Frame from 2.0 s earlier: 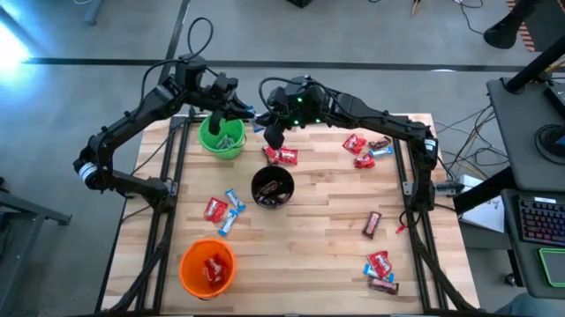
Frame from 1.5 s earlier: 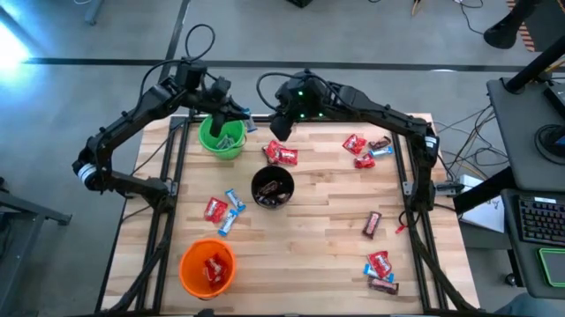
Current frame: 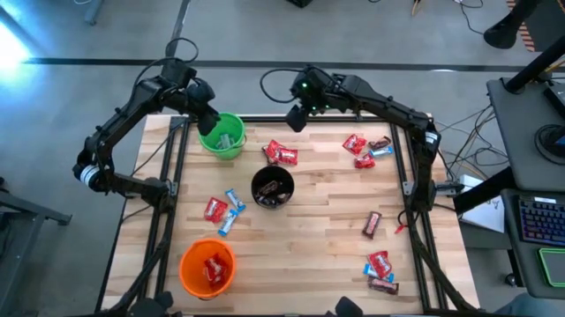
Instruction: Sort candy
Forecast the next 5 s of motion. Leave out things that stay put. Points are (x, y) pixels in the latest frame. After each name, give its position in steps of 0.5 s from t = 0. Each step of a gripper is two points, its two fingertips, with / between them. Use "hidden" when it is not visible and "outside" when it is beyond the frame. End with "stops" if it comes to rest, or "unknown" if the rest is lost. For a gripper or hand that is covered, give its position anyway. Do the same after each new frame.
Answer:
robot's left gripper: (218, 116)/(220, 120) (227, 114)/(229, 120) (233, 114)/(234, 119) stops
robot's right gripper: (293, 112)/(300, 104) (317, 107)/(326, 100) (334, 124)/(344, 120) (340, 137)/(350, 134) (344, 138)/(354, 139) (336, 146)/(346, 148) (346, 139)/(356, 140) (350, 142)/(361, 143) (348, 146)/(358, 149) (352, 150)/(352, 150) (355, 142)/(355, 142)

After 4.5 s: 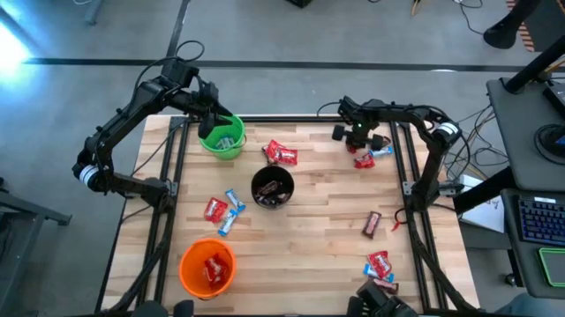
red wrapped candy: (354, 144) (357, 138) (355, 131) hidden (314, 117) (304, 117) (283, 113) (280, 111) (277, 108) stops
robot's left gripper: (232, 117)/(232, 123) (233, 115)/(233, 122) (235, 109)/(236, 116) (240, 110)/(240, 115) (251, 111)/(249, 117) (258, 103)/(257, 108) (272, 102)/(271, 106) (273, 103)/(272, 106) (277, 108)/(276, 112) stops
robot's right gripper: (352, 150)/(352, 150) (355, 142)/(355, 142) (352, 131)/(353, 131) (333, 133)/(334, 133) (316, 125)/(316, 125) (304, 122)/(304, 121) (285, 118)/(285, 117) (279, 114)/(279, 114) stops

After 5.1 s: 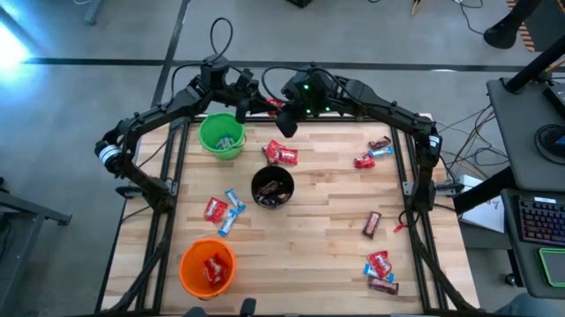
red wrapped candy: (275, 107) (273, 111) (259, 122) (238, 151) (216, 181) (193, 207) (183, 225) (181, 231) (179, 237) (182, 238) (183, 242)
robot's left gripper: (277, 108)/(277, 108) (275, 111)/(275, 111) (260, 122)/(260, 122) (245, 147)/(245, 147) (220, 182)/(220, 182) (195, 209)/(195, 209) (184, 230)/(184, 230) (182, 239)/(181, 239) (185, 238)/(180, 240) (187, 238)/(183, 241) (190, 243)/(185, 246)
robot's right gripper: (276, 113)/(278, 111) (278, 111)/(284, 103) (287, 101)/(294, 93) (297, 95)/(304, 87) (300, 92)/(308, 84) (302, 88)/(310, 81) (304, 85)/(312, 79) (304, 84)/(313, 79) (304, 84)/(313, 79) (306, 82)/(314, 77) (310, 79)/(319, 74)

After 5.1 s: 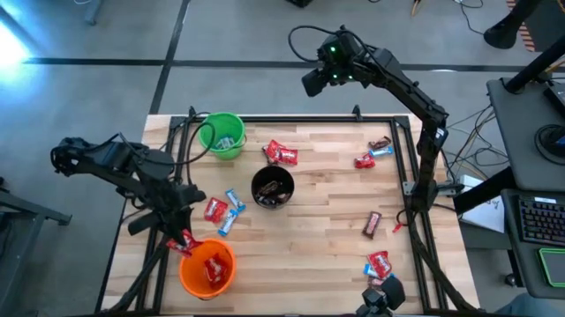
red wrapped candy: (184, 243) (197, 253) (210, 262) (215, 266) stops
robot's left gripper: (190, 243)/(186, 246) (196, 244)/(193, 247) (196, 246)/(190, 251) (202, 245)/(194, 252) (225, 206)/(221, 216) (231, 173)/(230, 183) (231, 169)/(230, 179) (226, 163)/(226, 173) stops
robot's right gripper: (311, 78)/(320, 73) (313, 81)/(322, 76) (313, 81)/(322, 76) (327, 88)/(336, 83) (338, 97)/(348, 93) (347, 116)/(357, 112) (352, 132)/(362, 129) (356, 145)/(366, 144) (360, 157)/(370, 157) (357, 160)/(366, 161) (359, 163)/(369, 165)

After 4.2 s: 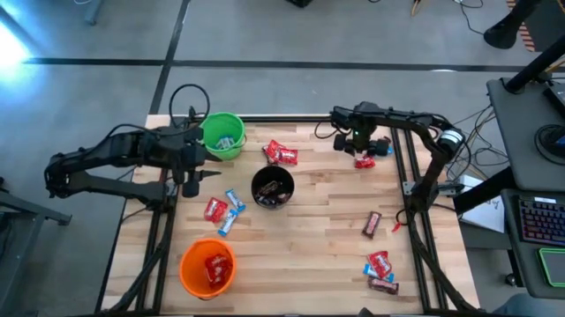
red wrapped candy: (365, 161) (365, 162) (365, 162) (364, 162) (360, 159) (357, 157) hidden (267, 156) (252, 168) (239, 177) (236, 180)
robot's left gripper: (222, 162)/(222, 172) (223, 163)/(223, 173) (223, 163)/(223, 173) (223, 163)/(223, 173) (223, 163)/(223, 173) (227, 160)/(227, 170) (229, 159)/(230, 166) (230, 157)/(231, 165) (231, 165)/(230, 176) (234, 168)/(232, 179) (238, 171)/(234, 182)
robot's right gripper: (355, 155)/(365, 157) (356, 162)/(366, 163) (358, 165)/(366, 166) (359, 165)/(359, 165) (355, 158)/(355, 158) (342, 157)/(342, 157) (312, 151)/(312, 151) (267, 170)/(267, 170) (247, 186)/(247, 185) (242, 188)/(242, 188) (241, 189)/(241, 189)

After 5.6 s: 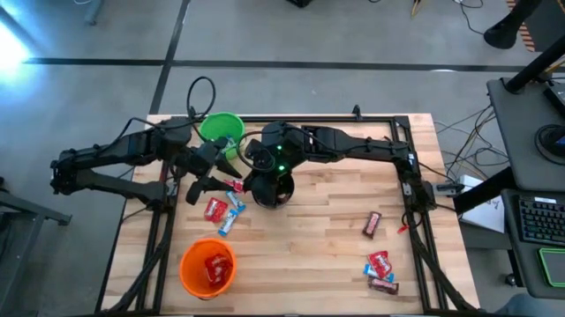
red wrapped candy: (235, 185) (235, 184) (235, 183) (234, 185) (219, 198) (208, 221) (202, 244) (200, 262) (203, 266) (204, 268) (205, 276)
robot's left gripper: (242, 180)/(237, 190) (239, 185)/(238, 186) (237, 185)/(237, 185) (234, 185)/(234, 185) (220, 197)/(220, 197) (208, 221)/(208, 221) (199, 245)/(199, 245) (202, 262)/(202, 262) (203, 265)/(202, 265) (204, 263)/(203, 267) (206, 263)/(203, 270)
robot's right gripper: (240, 187)/(240, 187) (240, 186)/(240, 185) (239, 183)/(239, 180) (240, 185)/(243, 175) (265, 163)/(270, 152) (285, 139)/(293, 129) (297, 127)/(305, 117) (306, 126)/(314, 116) (306, 126)/(314, 116) (308, 122)/(316, 113) (316, 115)/(325, 107)

